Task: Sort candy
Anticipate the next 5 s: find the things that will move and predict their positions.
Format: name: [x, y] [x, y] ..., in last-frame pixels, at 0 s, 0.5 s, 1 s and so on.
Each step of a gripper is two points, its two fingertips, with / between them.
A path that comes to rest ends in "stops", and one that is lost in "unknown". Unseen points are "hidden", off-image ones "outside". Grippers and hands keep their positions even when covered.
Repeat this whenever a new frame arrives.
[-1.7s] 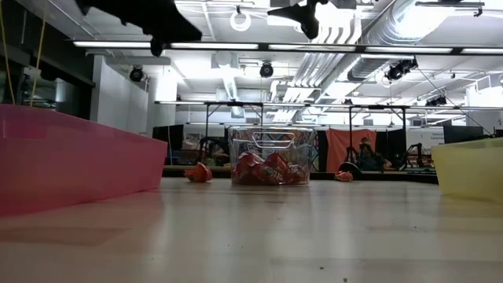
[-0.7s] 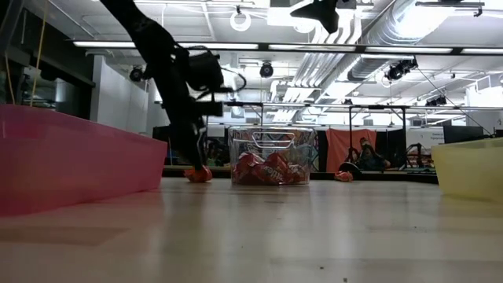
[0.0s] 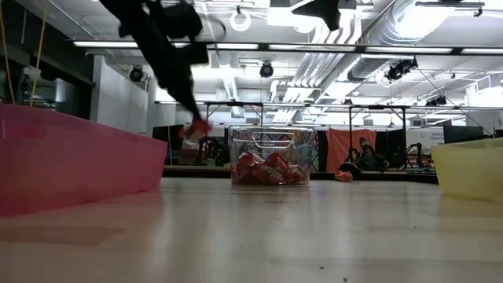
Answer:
crumpled red candy packet: [195, 130] [228, 53] [250, 7] [253, 8] [261, 9] [325, 19] [443, 70] [497, 138] [487, 170] [483, 182] [483, 182]
robot's left gripper: [199, 118]/[199, 118] outside outside outside outside [199, 38]/[200, 25] [201, 58]/[203, 40] [202, 54]/[204, 35] [202, 54]/[204, 35] [202, 54]/[204, 35] [205, 47]/[207, 28]
robot's right gripper: outside/[292, 13] outside outside outside outside [316, 11]/[316, 11] [427, 48]/[427, 48] outside outside outside outside

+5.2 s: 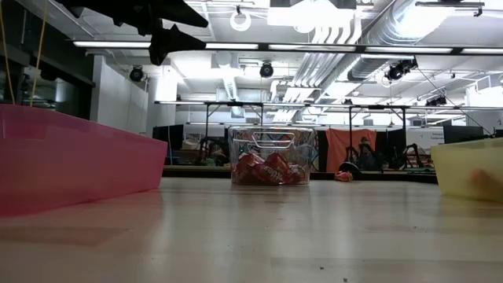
flat red candy packet: hidden hidden hidden hidden hidden [286, 3] [346, 12] [447, 61] [487, 130] [485, 155] [485, 155]
robot's left gripper: [206, 46]/[207, 26] [206, 46]/[207, 26] [206, 47]/[208, 28] [212, 35]/[213, 16] outside outside outside outside outside [214, 5]/outside outside
robot's right gripper: outside outside outside outside outside outside outside [482, 47]/[482, 47] outside [458, 35]/[450, 70] outside/[313, 13]

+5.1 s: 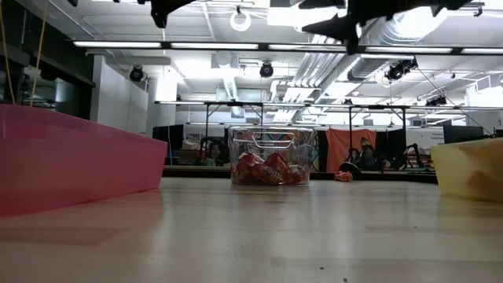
robot's left gripper: outside [185, 51]/[193, 44] [134, 142]/[143, 144] [137, 162]/[141, 166] [137, 169]/[137, 169] [163, 113]/[163, 113] [192, 28]/[192, 28] [192, 31]/[192, 31] [193, 17]/[193, 17] stops
robot's right gripper: [300, 3]/[304, 24] [284, 21]/[285, 22] [292, 37]/[292, 37] [293, 39]/[293, 39] [292, 34]/[292, 34] [292, 34]/[292, 34] [291, 29]/[291, 29] stops

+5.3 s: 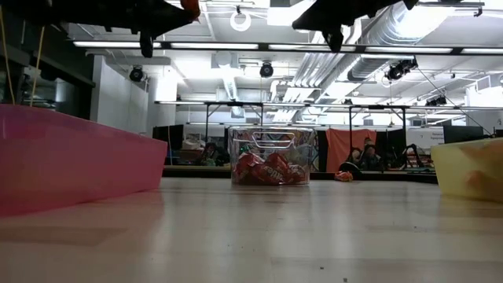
red-orange candy packet: [190, 6] [248, 39] [328, 40] [397, 59] [387, 69] [262, 51] [242, 9] [244, 11] [244, 11] [254, 15] [280, 28]
robot's left gripper: [193, 19]/[193, 19] [246, 51]/[246, 51] [324, 52]/[324, 52] [399, 72]/[399, 72] [384, 84]/[384, 84] [252, 53]/[252, 53] [244, 21]/[244, 21] [246, 25]/[246, 25] [246, 25]/[246, 25] [246, 27]/[246, 25] [236, 40]/[237, 32]
robot's right gripper: [292, 27]/[292, 27] outside outside outside outside outside [273, 1]/[275, 14] [257, 11]/[255, 13] [251, 14]/[250, 11] [246, 20]/[246, 17] [248, 19]/[248, 18]

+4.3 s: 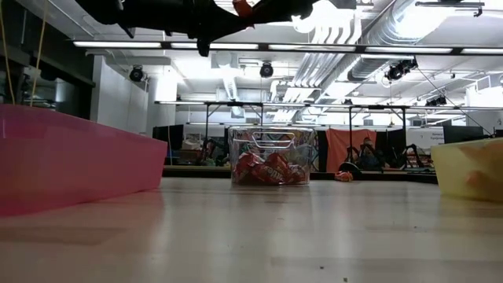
red-orange candy packet: [244, 10] [269, 23] [295, 35] [440, 91] [489, 135] [493, 146] stops
small red wrapped candy: [343, 176] [343, 176] [343, 176] [343, 176] [343, 176] [343, 176] [343, 176] [344, 176] [345, 166] [317, 79] hidden
robot's left gripper: [246, 25]/[246, 25] [246, 30]/[246, 25] [205, 48]/[205, 38] [202, 60]/[204, 50] [206, 52]/[208, 42] [206, 53]/[208, 42] [212, 29]/[215, 17] [211, 32]/[214, 20] [211, 33]/[214, 21] [210, 38]/[213, 27] [216, 15]/[217, 1]
robot's right gripper: [246, 21]/[245, 18] [247, 19]/[247, 19] [273, 27]/[274, 26] [436, 84]/[433, 90] outside [485, 93]/[480, 115] [335, 129]/[350, 136] [333, 174]/[348, 174] [346, 179]/[353, 178] [322, 98]/[322, 99] [290, 9]/[290, 9]

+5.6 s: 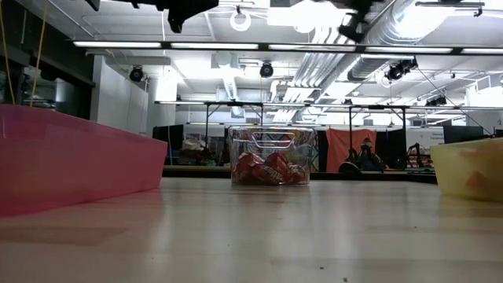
robot's left gripper: [219, 2]/outside [218, 6]/outside [218, 6]/outside outside outside outside [134, 11]/[134, 11] [132, 16]/[132, 16] stops
robot's right gripper: outside outside outside outside outside/[302, 6] outside outside outside outside [406, 29]/[406, 29] [406, 76]/[406, 76]

